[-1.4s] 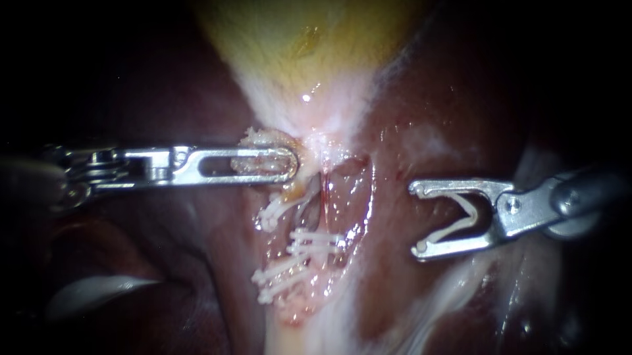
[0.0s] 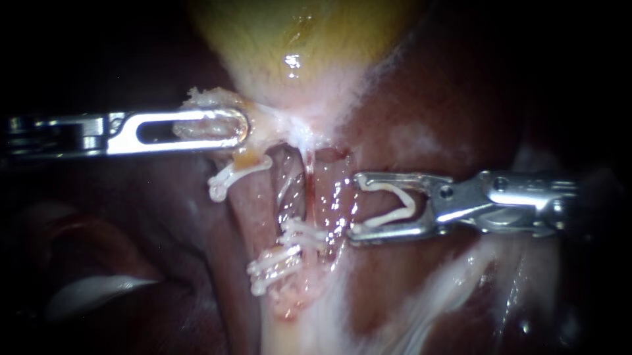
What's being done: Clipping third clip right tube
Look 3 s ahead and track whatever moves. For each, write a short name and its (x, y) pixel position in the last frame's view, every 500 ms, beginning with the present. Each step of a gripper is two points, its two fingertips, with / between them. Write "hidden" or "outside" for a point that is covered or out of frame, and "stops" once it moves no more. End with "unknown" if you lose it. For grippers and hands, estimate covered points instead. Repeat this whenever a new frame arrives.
white surgical clip: (385, 207) (338, 190) (322, 191) (310, 192) (307, 192) (306, 187) (312, 183)
right clip applier gripper: (357, 179)/(350, 235) (312, 167)/(301, 209) (295, 169)/(286, 210) (282, 170)/(276, 212) (274, 175)/(272, 210) (267, 185)/(265, 199) (273, 180)/(273, 193)

